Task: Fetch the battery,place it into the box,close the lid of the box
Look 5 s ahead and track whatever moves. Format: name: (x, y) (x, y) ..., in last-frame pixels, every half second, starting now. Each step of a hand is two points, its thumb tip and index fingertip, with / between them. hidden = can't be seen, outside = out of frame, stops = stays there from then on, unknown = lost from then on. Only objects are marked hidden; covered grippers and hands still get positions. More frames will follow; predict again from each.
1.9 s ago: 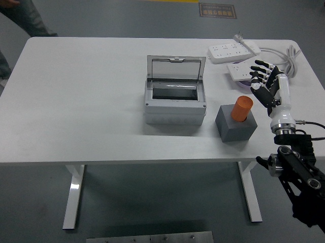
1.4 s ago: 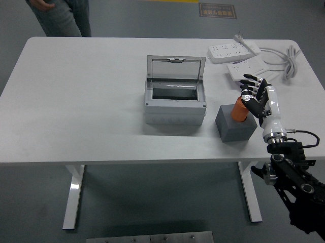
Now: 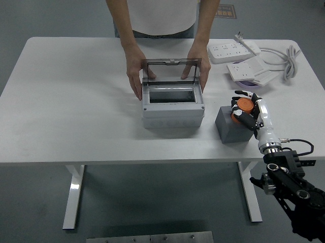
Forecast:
orange cylindrical battery: (242, 111) (243, 111) (246, 113) (248, 114) (250, 112) (251, 103) (246, 89) (225, 84) (194, 87) (183, 85) (181, 85)
dark gray block with round hole: (236, 125) (236, 125) (238, 127) (239, 129) stops
robot hand: (234, 102)/(235, 92) (233, 104)/(236, 94) (238, 104)/(239, 97) (241, 104)/(240, 99) (243, 100)/(242, 95) (242, 88)/(240, 83) (232, 77)/(231, 71) (205, 79)/(206, 70) (176, 87)/(176, 76) (167, 90)/(165, 77) (165, 89)/(164, 77)
human hand on the left: (154, 77)/(141, 100) (156, 79)/(141, 99) (156, 80)/(141, 99) (157, 80)/(141, 99) (157, 80)/(141, 99) (156, 80)/(141, 99) (156, 80)/(141, 100) (158, 82)/(143, 101) stops
human hand on the right: (182, 77)/(202, 93) (181, 79)/(202, 94) (181, 79)/(202, 95) (182, 79)/(203, 96) (182, 79)/(203, 96) (182, 79)/(203, 96) (182, 79)/(203, 96) (184, 80)/(204, 96) stops

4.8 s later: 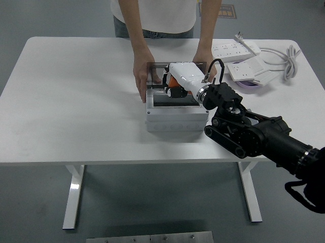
orange cylindrical battery: (181, 85) (180, 87) (178, 90) (178, 95) (181, 100) (182, 101) (181, 100) hidden hidden hidden hidden
robot hand: (166, 89)/(165, 76) (164, 90)/(164, 78) (160, 92)/(160, 82) (155, 95)/(158, 86) (153, 96)/(158, 85) (151, 95)/(158, 83) (152, 84)/(159, 75) (161, 63)/(166, 65) (168, 43)/(170, 46) (169, 46)/(172, 48) (161, 53)/(170, 49)
human hand on the right: (186, 81)/(207, 97) (187, 81)/(207, 97) (187, 81)/(207, 97) (187, 81)/(207, 97) (187, 81)/(207, 97) (188, 81)/(207, 97) (201, 78)/(213, 95) (203, 103)/(216, 109) (193, 77)/(207, 95) (187, 82)/(207, 97) (187, 82)/(207, 97)

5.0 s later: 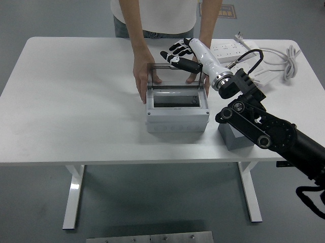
transparent hinged lid: (176, 75) (176, 75) (176, 75) (177, 77) (177, 79) (178, 82) (178, 84) (178, 94) (178, 99) stops
robot hand: (161, 53)/(170, 49) (163, 54)/(172, 53) (164, 50)/(173, 50) (166, 50)/(175, 50) (162, 64)/(173, 62) (154, 70)/(165, 65) (155, 73)/(166, 69) (153, 86)/(164, 81) (157, 87)/(169, 82) (188, 64)/(197, 58) (223, 60)/(229, 54)
human hand on the left: (161, 82)/(145, 103) (161, 82)/(145, 103) (161, 82)/(145, 103) (161, 84)/(146, 105) (161, 84)/(146, 105) (161, 84)/(146, 105) (159, 83)/(146, 105) (161, 83)/(146, 105) (149, 69)/(135, 88) (85, 15)/(80, 23) (43, 33)/(38, 39)
human hand on the right: (187, 82)/(207, 97) (187, 82)/(207, 97) (187, 82)/(207, 97) (188, 84)/(208, 99) (188, 84)/(208, 99) (191, 83)/(208, 95) (193, 81)/(208, 91) (194, 81)/(208, 89) (186, 72)/(200, 80) (154, 37)/(167, 47) outside

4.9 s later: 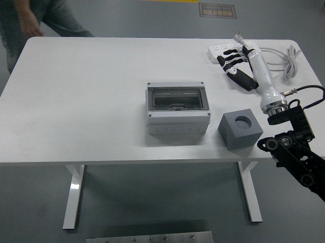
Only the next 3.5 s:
robot hand: (219, 57)/(224, 53) (240, 69)/(247, 55) (244, 66)/(262, 45) (245, 62)/(265, 37) (249, 58)/(269, 34) (251, 55)/(272, 31) (255, 53)/(277, 30) (258, 51)/(280, 29)

